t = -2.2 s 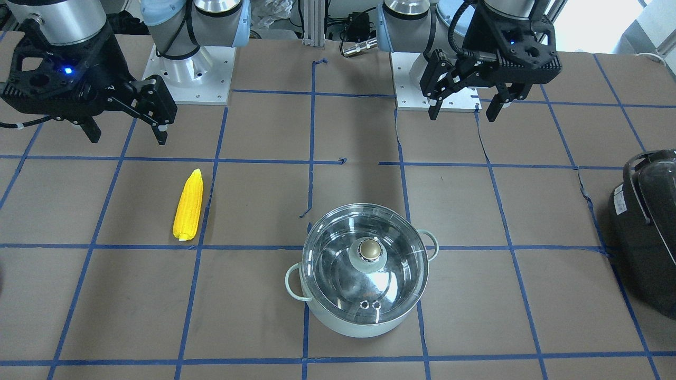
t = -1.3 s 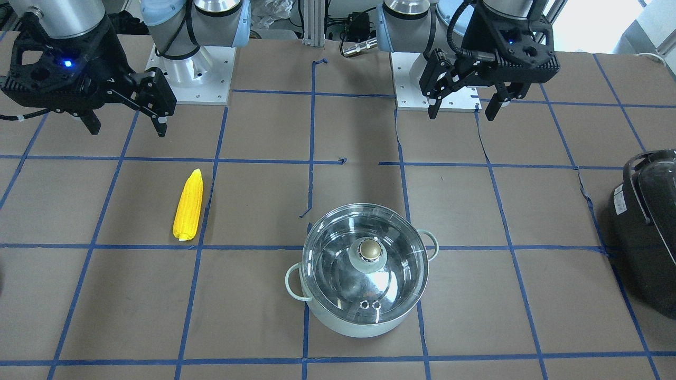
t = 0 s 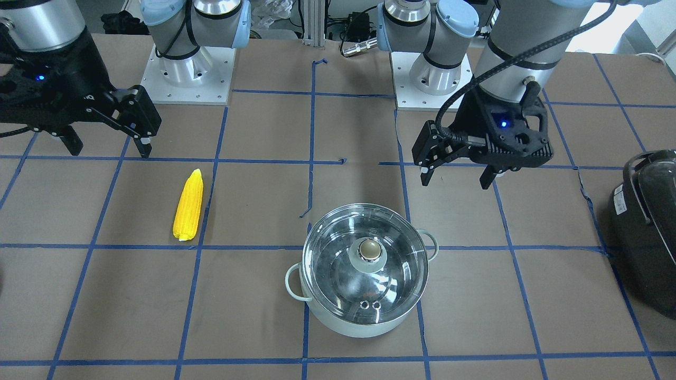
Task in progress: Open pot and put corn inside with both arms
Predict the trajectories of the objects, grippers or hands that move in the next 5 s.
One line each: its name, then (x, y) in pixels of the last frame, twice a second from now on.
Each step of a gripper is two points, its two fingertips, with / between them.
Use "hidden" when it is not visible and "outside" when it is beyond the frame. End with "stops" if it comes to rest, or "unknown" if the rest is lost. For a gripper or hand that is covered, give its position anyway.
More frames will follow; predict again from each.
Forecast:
glass pot lid: (365, 261) (365, 261) (365, 261) (367, 260) (372, 257) (378, 255) (424, 254) (473, 254) (521, 254) stops
robot's left gripper: (452, 209)/(398, 208) (402, 243)/(351, 240) (392, 253)/(345, 250) (390, 253)/(346, 250) (379, 254)/(354, 252) (390, 243)/(364, 242) (484, 237)/(457, 238) (542, 235)/(519, 233) (545, 247)/(524, 244) (537, 251)/(517, 248) (536, 253)/(516, 250)
robot's right gripper: (129, 151)/(62, 147) (136, 149)/(71, 146) (146, 166)/(86, 163) (150, 171)/(90, 168) (151, 171)/(92, 168) (155, 171)/(95, 168) (167, 170)/(108, 169) (170, 175)/(112, 174) (188, 191)/(136, 191) (209, 197)/(166, 197) (207, 206)/(169, 208)

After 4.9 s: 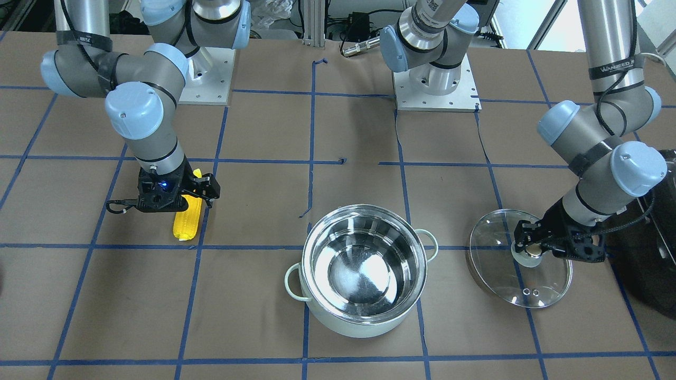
yellow corn cob: (188, 206) (188, 206) (182, 212) (175, 219) (187, 230) (230, 238) (303, 247) (361, 257) (360, 264) (358, 272) (358, 273)
robot's left gripper: (536, 253)/(516, 250) (553, 250)/(515, 245) (557, 212)/(510, 205) (535, 152)/(480, 145) (506, 147)/(451, 140) (495, 153)/(440, 145) (494, 155)/(439, 148) stops
robot's right gripper: (208, 205)/(169, 206) (209, 207)/(175, 209) (202, 209)/(184, 210) (187, 221)/(168, 221) (179, 231)/(159, 230) (262, 244)/(244, 243) (350, 250)/(334, 252) (369, 255)/(354, 257) (375, 249)/(342, 253) (338, 236)/(291, 241) (226, 211)/(171, 213)

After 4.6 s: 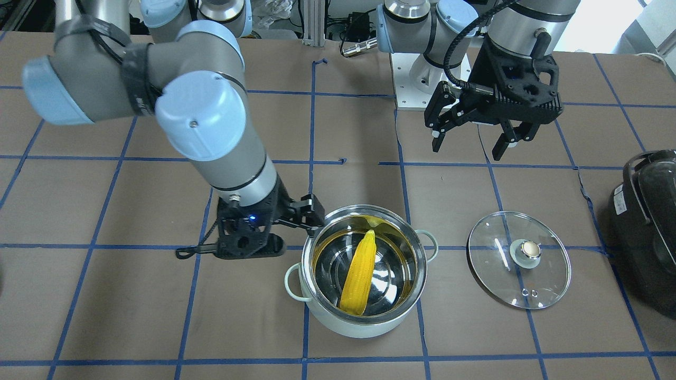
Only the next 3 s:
robot's right gripper: (313, 233)/(264, 237) (208, 201)/(152, 202) (193, 153)/(136, 155) (195, 147)/(138, 149) (193, 146)/(136, 149) (189, 149)/(131, 152) (182, 141)/(122, 143)

